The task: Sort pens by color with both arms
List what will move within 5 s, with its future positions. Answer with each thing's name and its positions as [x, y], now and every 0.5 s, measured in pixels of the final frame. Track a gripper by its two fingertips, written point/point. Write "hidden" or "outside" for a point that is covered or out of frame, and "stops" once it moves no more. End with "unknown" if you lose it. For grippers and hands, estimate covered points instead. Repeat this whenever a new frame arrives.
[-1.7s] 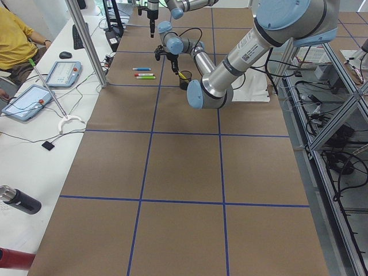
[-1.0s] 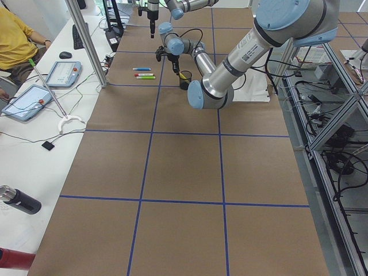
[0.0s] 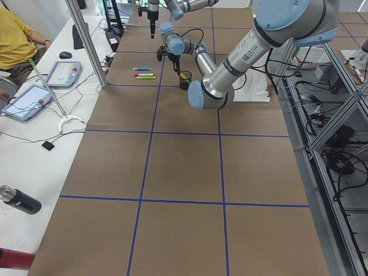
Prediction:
yellow marker pen: [183, 77] [180, 70] [176, 63] [172, 56] [159, 61] [145, 67] [132, 72] [131, 75] [132, 78] [136, 79] [139, 80]
robot's left gripper: [179, 74]/[179, 73] [180, 66]/[181, 65] [177, 55]/[178, 53] [168, 51]/[169, 49] [153, 55]/[153, 53] [138, 62]/[138, 60] [132, 69]/[133, 67] [130, 75]/[131, 73] [134, 75]/[134, 72] [137, 75]/[137, 72] [137, 75]/[138, 72]

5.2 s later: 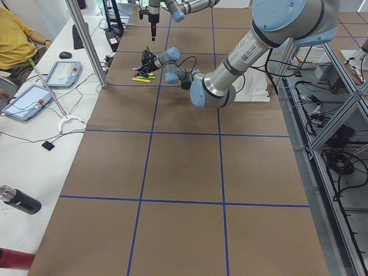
robot's left gripper: [137, 75]/[138, 71] [140, 75]/[141, 66] [143, 76]/[146, 66] [142, 82]/[147, 73] [133, 108]/[143, 98] [121, 155]/[134, 141] [118, 195]/[131, 176] [128, 206]/[138, 186] [140, 203]/[147, 182] [146, 199]/[154, 178] [146, 198]/[154, 177]
robot's right gripper: [153, 42]/[153, 36] [153, 41]/[153, 36] [153, 41]/[152, 36] [155, 39]/[154, 33] [160, 28]/[158, 23] [166, 14]/[164, 8] [173, 1]/outside [176, 1]/outside [175, 3]/outside stops

